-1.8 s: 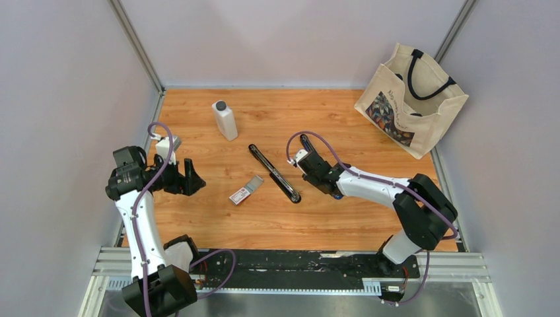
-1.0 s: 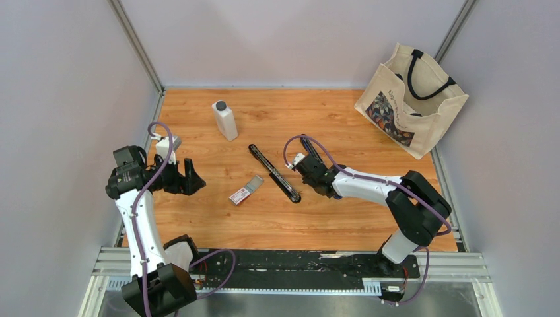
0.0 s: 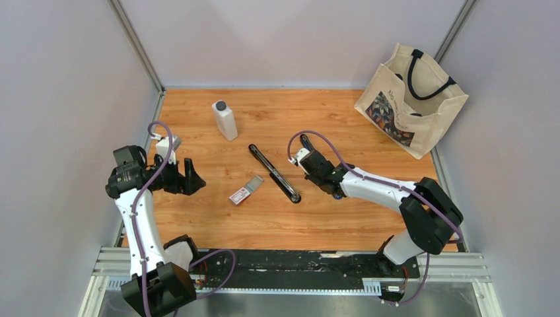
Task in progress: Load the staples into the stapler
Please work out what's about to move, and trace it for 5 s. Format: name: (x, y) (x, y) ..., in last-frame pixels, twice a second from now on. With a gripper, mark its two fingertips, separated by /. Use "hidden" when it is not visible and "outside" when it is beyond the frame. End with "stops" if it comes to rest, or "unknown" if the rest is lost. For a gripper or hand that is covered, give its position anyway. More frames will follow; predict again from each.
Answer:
robot's right gripper: (328, 179)/(330, 176) (331, 179)/(332, 177) (331, 179)/(332, 178) (331, 178)/(332, 176) (330, 178)/(332, 177) (331, 180)/(333, 179) (331, 177)/(333, 176) (332, 178)/(334, 177) (332, 181)/(333, 180) (347, 171)/(356, 164) (352, 159)/(356, 147)

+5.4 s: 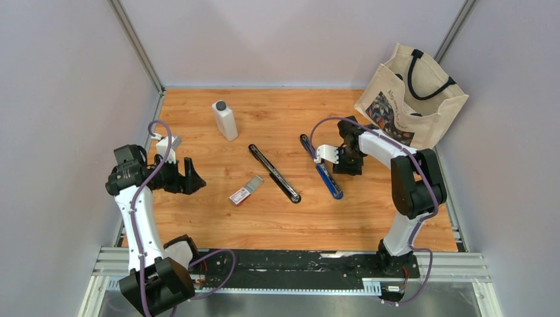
silver staple strip: hidden hidden hidden hidden hidden (321, 166) (309, 166) hidden hidden hidden hidden
robot's left gripper: (186, 179)/(205, 183) (187, 179)/(205, 183) (187, 180)/(205, 183) (187, 180)/(205, 183) (196, 173)/(213, 187) (248, 145)/(251, 177) (304, 156)/(296, 184) (306, 156)/(299, 181) (307, 166)/(302, 182) (306, 169)/(304, 178) (306, 171)/(305, 175)
robot's right gripper: (353, 174)/(353, 163) (353, 172)/(352, 162) (353, 169)/(353, 164) (353, 169)/(352, 166) (348, 167)/(348, 165) (324, 165)/(324, 163) (308, 171)/(308, 169) (306, 175)/(305, 173) stops

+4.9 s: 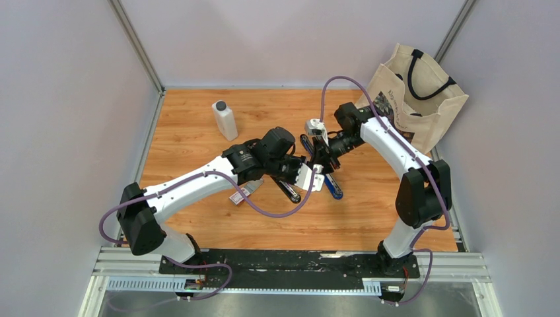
silver staple strip: hidden hidden (353, 213) (353, 213) hidden hidden hidden (362, 195) (362, 194) (361, 184) (359, 175)
robot's left gripper: (306, 171)/(305, 176) (306, 172)/(305, 176) (300, 175)/(297, 187) (274, 157)/(276, 180) (228, 151)/(238, 174) (215, 156)/(228, 179) (213, 158)/(227, 180) (213, 161)/(227, 182) (214, 162)/(228, 184) (213, 162)/(228, 183) (207, 164)/(223, 185)
robot's right gripper: (308, 176)/(307, 173) (311, 176)/(309, 170) (327, 179)/(326, 171) (357, 215)/(363, 206) (352, 215)/(359, 207) (355, 214)/(358, 209) (360, 206)/(363, 203) (355, 193)/(359, 188) (355, 195)/(359, 191) (357, 194)/(359, 192) (358, 183)/(360, 181)

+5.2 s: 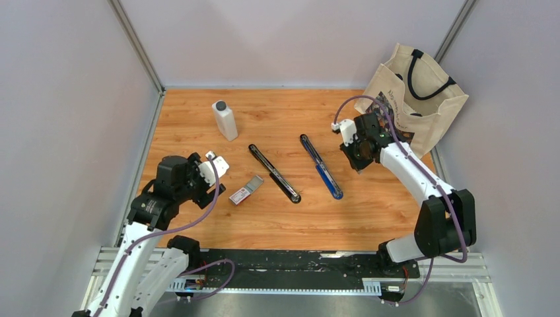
silver staple strip: (359, 171) (339, 175) (334, 178) (334, 181) stops
robot's left gripper: (198, 170)/(214, 190) (185, 174)/(204, 190) stops
robot's right gripper: (352, 167)/(354, 165) (330, 166)/(332, 165) (328, 175)/(330, 174) stops

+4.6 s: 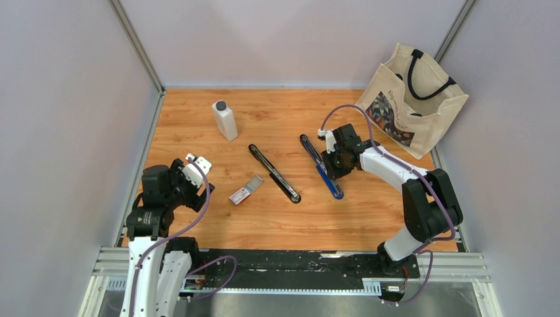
robot's right gripper: (328, 178)/(333, 176) (326, 176)/(332, 172) (305, 180)/(310, 172) (262, 182)/(267, 174) (252, 187)/(256, 181) (253, 185)/(257, 179) (252, 187)/(256, 180) (251, 188)/(256, 181) stops

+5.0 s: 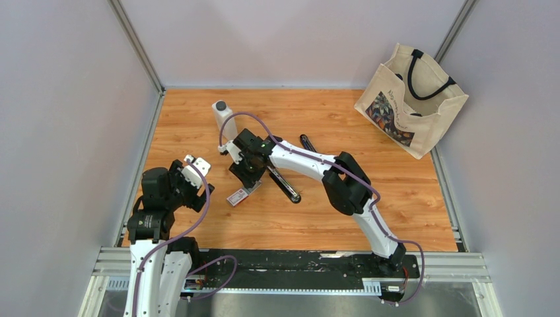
robot's right gripper: (247, 187)/(252, 180) (247, 190)/(252, 183) (249, 190)/(252, 185) (249, 190)/(253, 184) (248, 188)/(252, 181) (250, 186)/(254, 180) (249, 187)/(253, 180) (250, 188)/(254, 182) (251, 187)/(253, 183) (251, 183)/(252, 180) (264, 173)/(266, 171)

